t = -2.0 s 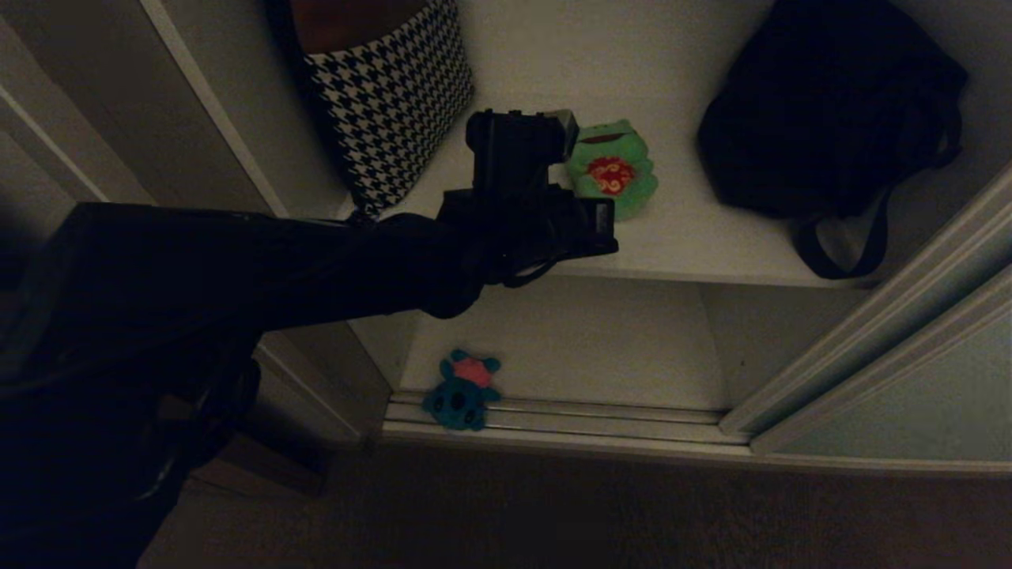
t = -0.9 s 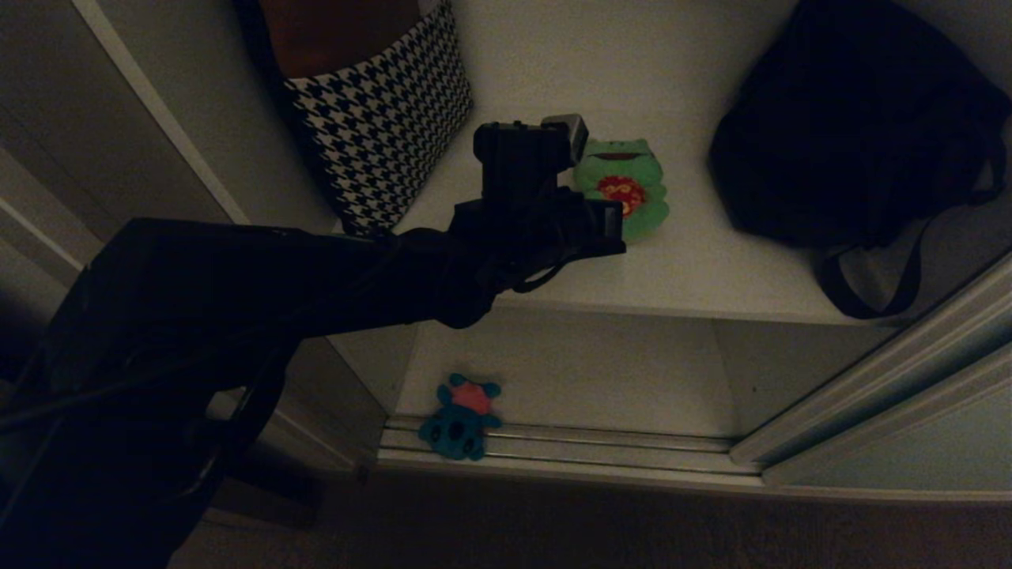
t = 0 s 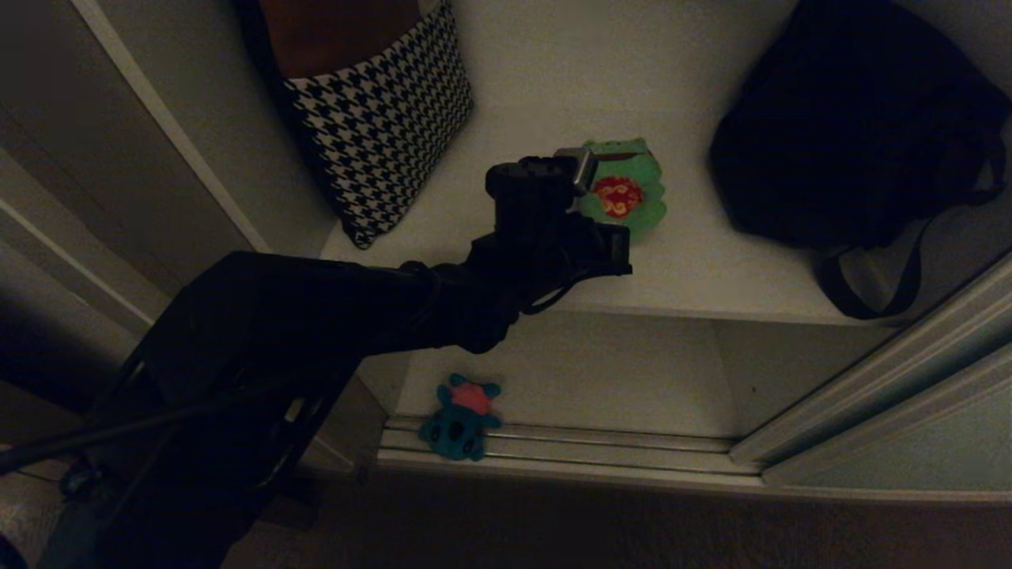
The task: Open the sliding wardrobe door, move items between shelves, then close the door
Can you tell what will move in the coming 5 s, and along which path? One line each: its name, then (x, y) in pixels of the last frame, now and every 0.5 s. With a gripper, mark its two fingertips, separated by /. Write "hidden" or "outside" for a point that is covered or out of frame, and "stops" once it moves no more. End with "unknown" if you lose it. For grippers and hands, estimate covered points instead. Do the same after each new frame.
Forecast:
robot's left gripper: (614, 223)/(615, 223) (602, 220)/(603, 220) (597, 200)/(598, 200) (597, 204)/(598, 204) (585, 191)/(586, 191) (584, 187)/(585, 187) (563, 165)/(604, 167) (555, 182)/(614, 185) (555, 197)/(618, 202) (549, 198)/(613, 202) (546, 203)/(610, 208)

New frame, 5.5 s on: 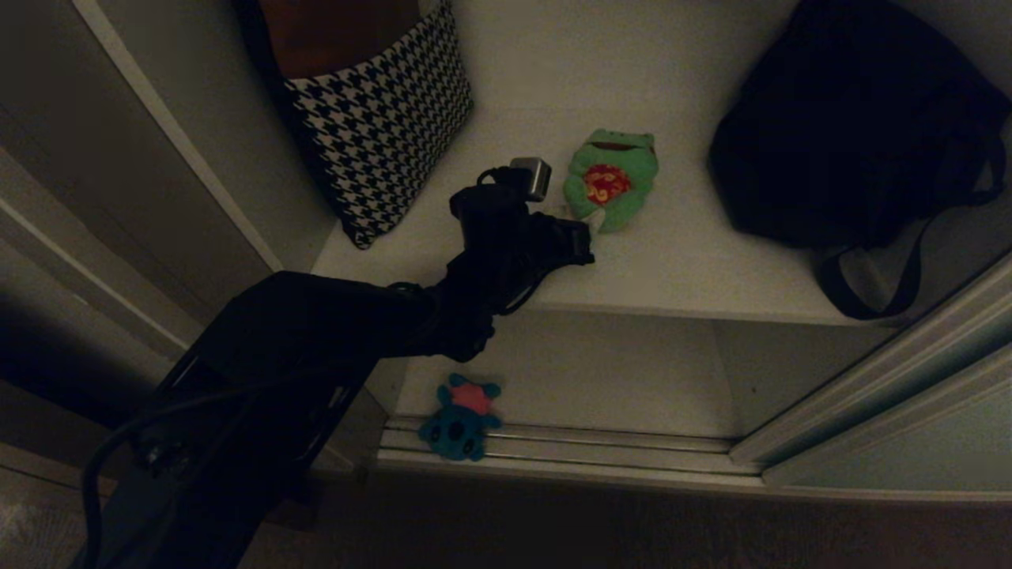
green frog plush: (610, 180) (615, 177) (616, 175) (615, 175) (615, 175) (619, 190) (625, 207) (626, 208) (625, 208) (615, 205) (613, 203)
blue and pink plush: (460, 419) (460, 419) (460, 419) (460, 419) (460, 419) (459, 436) (459, 457) stops
robot's left gripper: (559, 208)/(596, 212) (576, 204)/(577, 204) (568, 183)/(569, 183) (562, 165)/(563, 165) (559, 148)/(607, 150) (554, 157)/(621, 160) (553, 164)/(625, 168) (563, 188)/(634, 195) (565, 199)/(634, 208) (572, 200)/(612, 204) (592, 196)/(595, 196)

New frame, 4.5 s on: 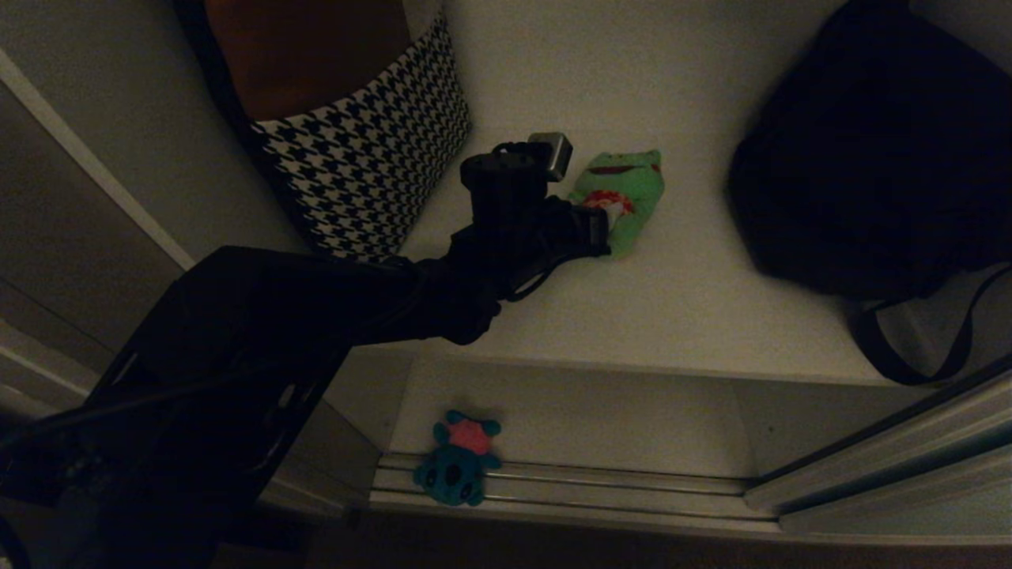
green frog plush: (615, 205) (613, 203) (610, 194) (612, 173) (603, 162) (596, 158) (591, 177) (556, 286) (523, 389) (534, 423) (547, 438)
blue and pink plush: (459, 462) (459, 462) (459, 462) (459, 462) (459, 455) (461, 412) (463, 382) (463, 382) (463, 382) hidden (463, 382)
robot's left gripper: (571, 199)/(614, 204) (592, 198)/(595, 198) (601, 155)/(605, 155) (594, 126)/(598, 125) (585, 111)/(589, 111) (576, 92)/(580, 92) (570, 115)/(574, 115) (545, 227)/(549, 227) (521, 334)/(525, 334) (532, 377)/(535, 378) (544, 396)/(547, 396)

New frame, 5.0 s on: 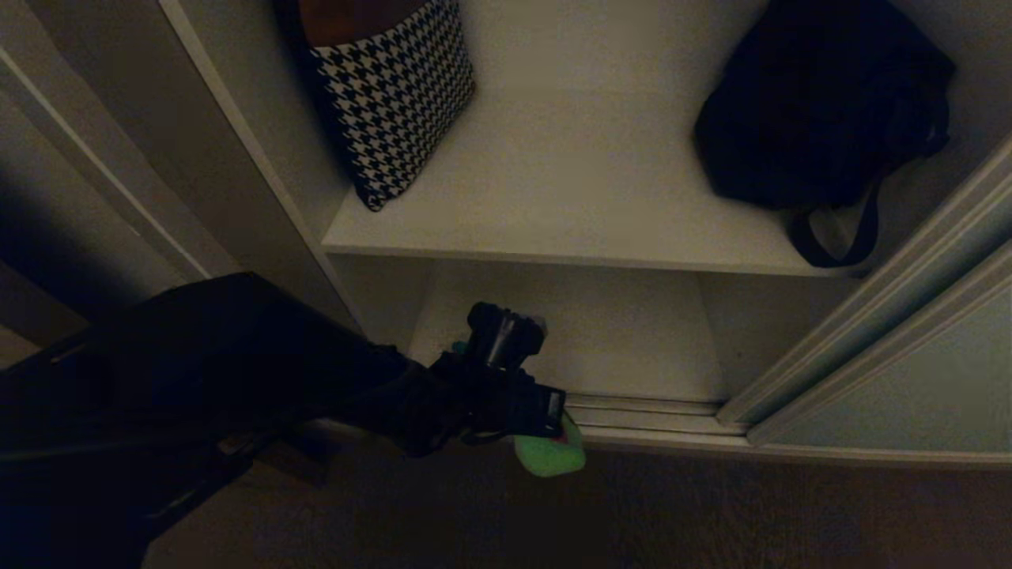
green frog plush: (547, 438) (546, 429) (547, 409) (545, 392) (542, 376) (543, 369) (545, 363) (544, 359) (537, 367) stops
blue and pink plush: (463, 382) (463, 382) (463, 382) (463, 382) (463, 382) (462, 396) (461, 410) (460, 422) stops
robot's left gripper: (544, 396)/(547, 396) (540, 394)/(543, 395) (543, 373)/(545, 373) (544, 358)/(546, 358) (538, 345)/(540, 346) (541, 335)/(543, 336) (543, 330)/(545, 331) (543, 332)/(545, 332) (537, 342)/(539, 343) (534, 350)/(536, 351) (536, 351)/(538, 352)

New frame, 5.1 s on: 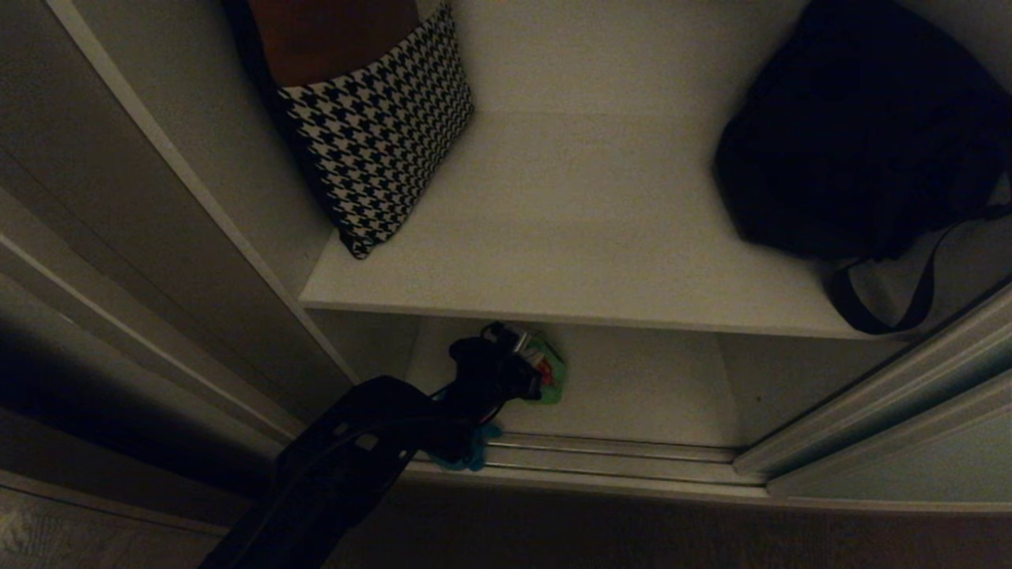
green frog plush: (538, 368) (523, 395) stops
robot's left gripper: (536, 347)/(538, 348) (526, 348)/(540, 356) (513, 341)/(545, 359) (487, 343)/(529, 354) (483, 386)/(509, 393) (469, 435)/(470, 435) (445, 440)/(446, 441) (426, 451)/(427, 451) (438, 442)/(439, 442) (448, 419)/(449, 419) (442, 403)/(443, 404)

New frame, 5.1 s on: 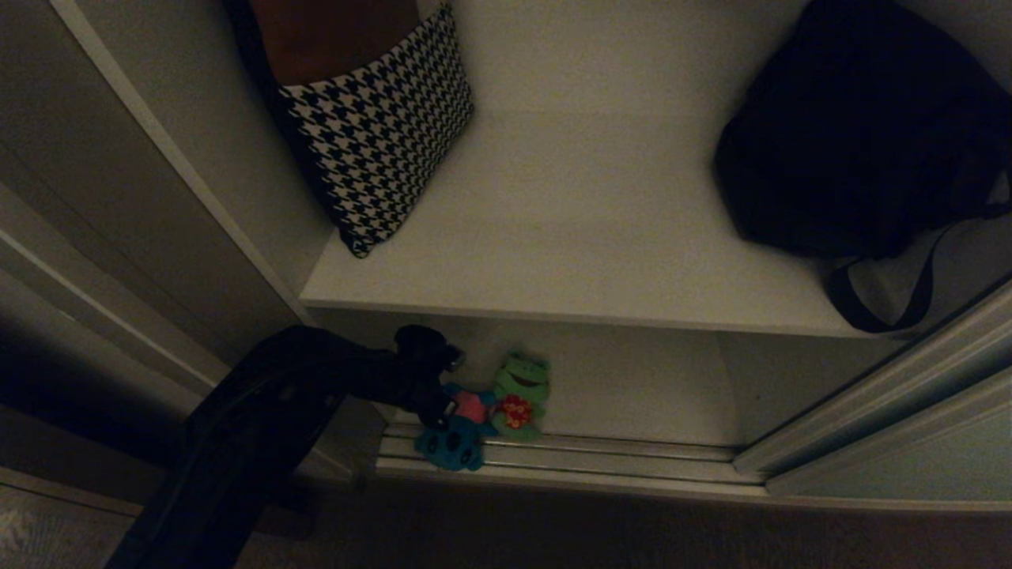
blue and pink plush: (459, 428) (459, 428) (459, 428) (459, 428) (459, 428) (459, 428) (459, 428) (459, 428) (457, 425) (456, 413) (463, 405)
robot's left gripper: (441, 403)/(442, 403) (441, 399)/(441, 399) (448, 396)/(457, 405) (433, 405)/(454, 433) (428, 423)/(452, 458) (438, 426)/(467, 463) (444, 428)/(481, 458) (437, 416)/(474, 445) (428, 426)/(465, 457) (431, 413)/(469, 443) (439, 390)/(477, 418)

